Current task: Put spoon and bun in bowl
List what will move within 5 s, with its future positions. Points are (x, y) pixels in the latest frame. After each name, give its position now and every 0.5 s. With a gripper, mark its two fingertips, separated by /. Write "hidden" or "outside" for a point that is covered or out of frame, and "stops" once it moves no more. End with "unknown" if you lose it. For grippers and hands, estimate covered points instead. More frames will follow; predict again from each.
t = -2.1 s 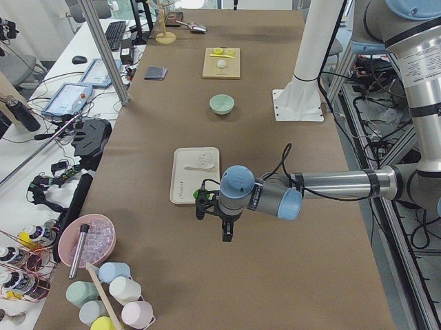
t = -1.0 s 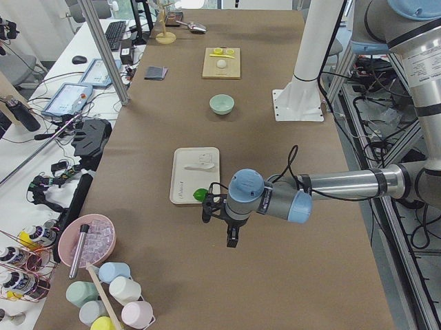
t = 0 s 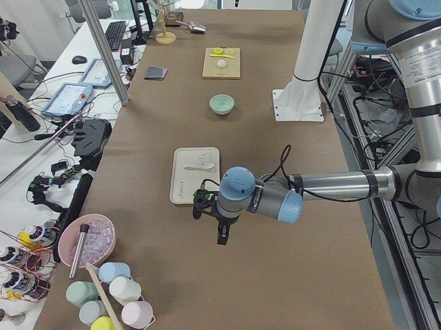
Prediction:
white spoon: (201, 166) (201, 166) (201, 166) hidden hidden hidden (201, 163) (205, 143) (209, 123) (213, 106) (214, 104)
robot's left gripper: (220, 239)/(224, 214) (218, 238)/(223, 213) (215, 226)/(220, 202) (200, 194)/(205, 173) (190, 170)/(193, 154) (190, 168)/(193, 157) (194, 167)/(196, 161) (196, 155)/(197, 154) (203, 122)/(203, 121) (211, 106)/(211, 105) (210, 106)/(211, 101)
robot's right gripper: (238, 7)/(238, 2) (238, 8)/(239, 5) (236, 6)/(236, 5) (230, 7)/(230, 6) (222, 14)/(221, 12) (217, 24)/(217, 21) (216, 26)/(216, 23) (214, 28)/(215, 26) (215, 41)/(216, 37) (221, 55)/(221, 49) (221, 60)/(221, 55)

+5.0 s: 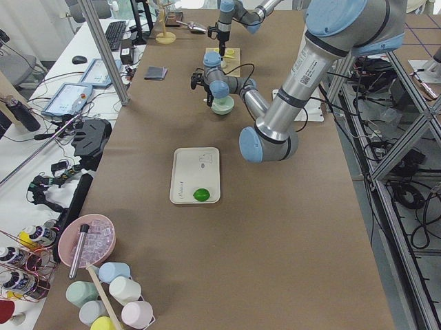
white round bun: (221, 63) (221, 63) (221, 64) (219, 67) (221, 79) (223, 91) (224, 99) (225, 105) stops
robot's left gripper: (210, 106)/(211, 101) (208, 109)/(211, 96) (207, 110)/(209, 97) (202, 107)/(204, 93) (194, 127)/(199, 111) (192, 136)/(197, 120) (184, 144)/(191, 129) (184, 182)/(194, 165) (197, 208)/(207, 188) (202, 216)/(211, 195) (204, 224)/(212, 202)
robot's right gripper: (221, 60)/(221, 54) (222, 63)/(221, 59) (223, 63)/(223, 61) (220, 64)/(220, 63) (221, 76)/(221, 75) (221, 89)/(222, 87) (215, 70)/(218, 64) (208, 36)/(207, 29) (211, 18)/(209, 12) (217, 11)/(215, 5) (223, 10)/(220, 4)

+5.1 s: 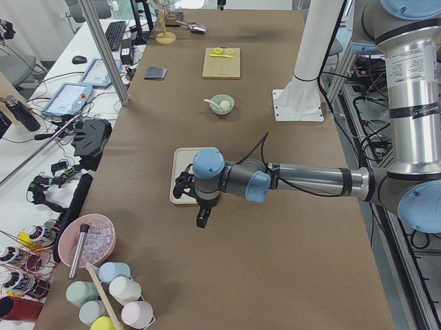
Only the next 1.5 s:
robot's left gripper: (204, 224)/(212, 202) (198, 218)/(207, 197) (179, 207)/(190, 187) (172, 201)/(184, 183)

